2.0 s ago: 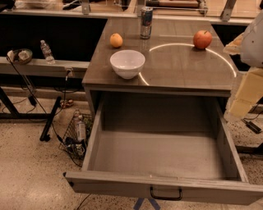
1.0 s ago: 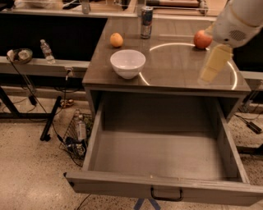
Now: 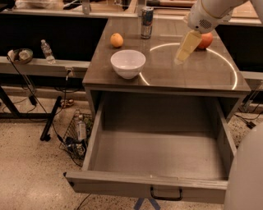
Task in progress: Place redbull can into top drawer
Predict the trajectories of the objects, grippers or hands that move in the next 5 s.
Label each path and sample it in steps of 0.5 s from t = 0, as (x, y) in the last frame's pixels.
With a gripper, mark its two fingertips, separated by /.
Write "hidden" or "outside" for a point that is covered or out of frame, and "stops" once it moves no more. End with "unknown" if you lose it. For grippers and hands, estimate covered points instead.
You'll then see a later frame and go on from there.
redbull can: (146, 23) (146, 23) (146, 23) (146, 23) (146, 23) (146, 23) (146, 23) (146, 23) (146, 23) (147, 21) (155, 15)
robot gripper: (177, 62)/(185, 19) (165, 55)/(179, 19) (151, 44)/(167, 14) (140, 34)/(158, 9) (138, 31)/(156, 9) (136, 28)/(154, 10) (135, 27)/(153, 12) (133, 25)/(148, 13) (131, 23)/(142, 13) (137, 19)/(144, 14) (148, 12)/(154, 9)

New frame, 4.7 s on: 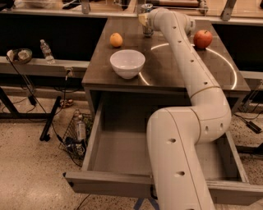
redbull can: (148, 20) (159, 12) (171, 4) hidden hidden hidden (251, 2) (250, 2) (247, 12) (237, 32) (220, 62)
robot gripper: (139, 18)/(145, 14) (153, 9)/(159, 7) (166, 0)/(173, 0) outside outside outside outside outside outside (230, 26)/(240, 19) (212, 59)/(222, 50)

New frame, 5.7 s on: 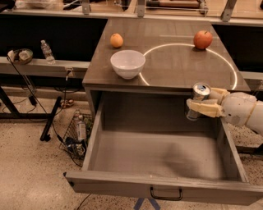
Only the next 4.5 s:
redbull can: (198, 101) (190, 112) (182, 122) (175, 130) (175, 133) (178, 131) stops
robot gripper: (188, 103)/(198, 91) (180, 114)/(189, 102) (173, 124)/(181, 113) (167, 133)/(173, 122) (167, 136)/(173, 125) (169, 138)/(179, 119) (172, 143)/(188, 114) (181, 145)/(204, 108) (210, 137)/(239, 97) (236, 110)/(257, 84)

